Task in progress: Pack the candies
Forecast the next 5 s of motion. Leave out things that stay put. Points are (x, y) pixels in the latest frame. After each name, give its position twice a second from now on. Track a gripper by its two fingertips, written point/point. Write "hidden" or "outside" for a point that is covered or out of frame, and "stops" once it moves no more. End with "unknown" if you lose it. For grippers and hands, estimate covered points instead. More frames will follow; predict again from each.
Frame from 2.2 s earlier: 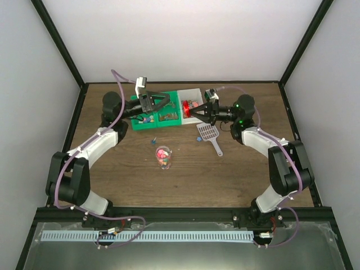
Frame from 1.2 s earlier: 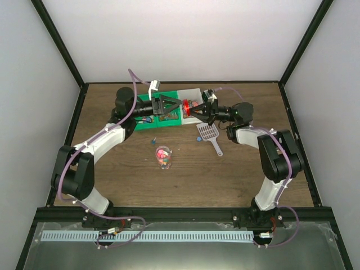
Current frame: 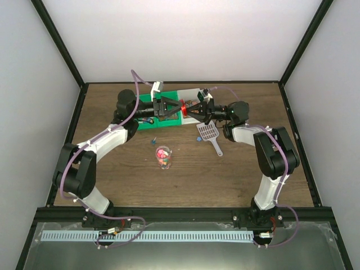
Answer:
red jar lid: (183, 107) (183, 109) (183, 110) (181, 113) (175, 119) (164, 134) (161, 146) (161, 151) stops
robot's left gripper: (183, 108)/(183, 105) (183, 108)/(183, 106) (183, 110)/(183, 107) (180, 114)/(182, 111) (172, 119)/(179, 116) (158, 133)/(169, 130) (156, 143)/(170, 144) (156, 149)/(169, 151) (155, 147)/(168, 150) (158, 146)/(172, 150) (157, 148)/(171, 151)
robot's right gripper: (185, 111)/(185, 111) (184, 112)/(184, 112) (186, 109)/(184, 113) (195, 114)/(194, 118) (195, 121)/(195, 125) (195, 125)/(196, 129) (196, 128)/(196, 132) (199, 130)/(199, 133) (202, 130)/(202, 133) stops

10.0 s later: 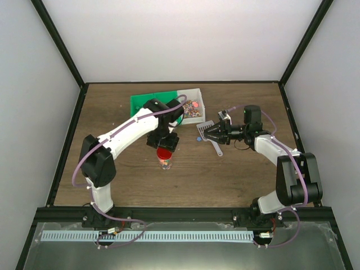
robot's left gripper: (157, 148)/(172, 152) (157, 145)/(172, 149) (162, 144)/(168, 146) (160, 151)/(162, 152) (162, 146)/(164, 147) (162, 149)/(164, 149) (162, 150)/(164, 150) (164, 153)/(166, 153) (164, 151)/(167, 152) (162, 153)/(165, 154) (163, 123)/(178, 126)

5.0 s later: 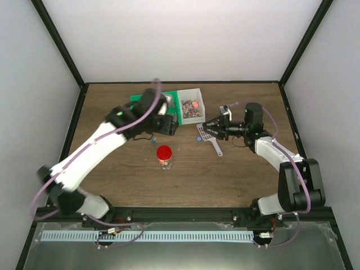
robot's left gripper: (162, 122)/(178, 125) (139, 118)/(161, 121) (123, 128)/(145, 130) (133, 144)/(149, 146) (147, 156)/(160, 161) (145, 150)/(159, 158) (152, 148)/(167, 159) (156, 154)/(171, 165) (159, 154)/(171, 163) (158, 161)/(169, 170) (159, 160)/(170, 170)
robot's right gripper: (203, 125)/(203, 130) (192, 103)/(197, 105) (189, 118)/(197, 118) (191, 132)/(200, 131) (204, 139)/(214, 135) (200, 135)/(215, 129) (196, 132)/(211, 124) (194, 131)/(210, 123) stops

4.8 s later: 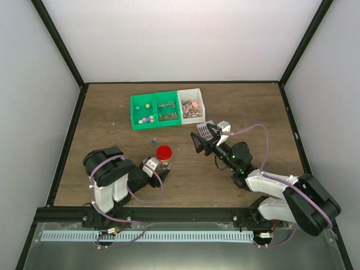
red jar lid: (164, 152) (164, 152) (165, 152) (169, 152) (174, 153) (178, 154) (179, 153) stops
clear jar of candies: (165, 158) (165, 158) (165, 158) (170, 159) (174, 159) (178, 160) (179, 159) stops
robot's left gripper: (159, 161)/(170, 171) (159, 159)/(171, 169) (162, 156)/(172, 165) (165, 154)/(175, 163) (171, 159)/(179, 168) (176, 157)/(183, 167) (177, 156)/(183, 166) stops
robot's right gripper: (192, 133)/(208, 124) (191, 132)/(207, 124) (191, 132)/(206, 123) (190, 132)/(205, 124) (188, 133)/(194, 129) (184, 142)/(187, 140) (182, 146)/(183, 146) (183, 147)/(183, 147) (186, 157)/(186, 157) (182, 142)/(187, 139) (180, 144)/(182, 142)

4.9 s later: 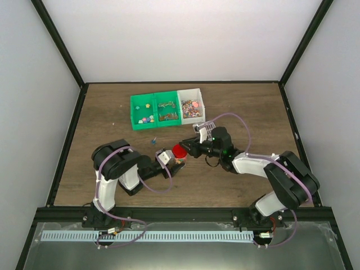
robot's right gripper: (180, 143)/(183, 142) (183, 143)/(183, 143) (186, 147)/(186, 147) (191, 156)/(192, 156) (185, 141)/(187, 140) (185, 143)/(185, 143) (185, 149)/(185, 149) (176, 143)/(176, 143) (179, 143)/(180, 143) (181, 147)/(181, 147) (185, 140)/(186, 140)

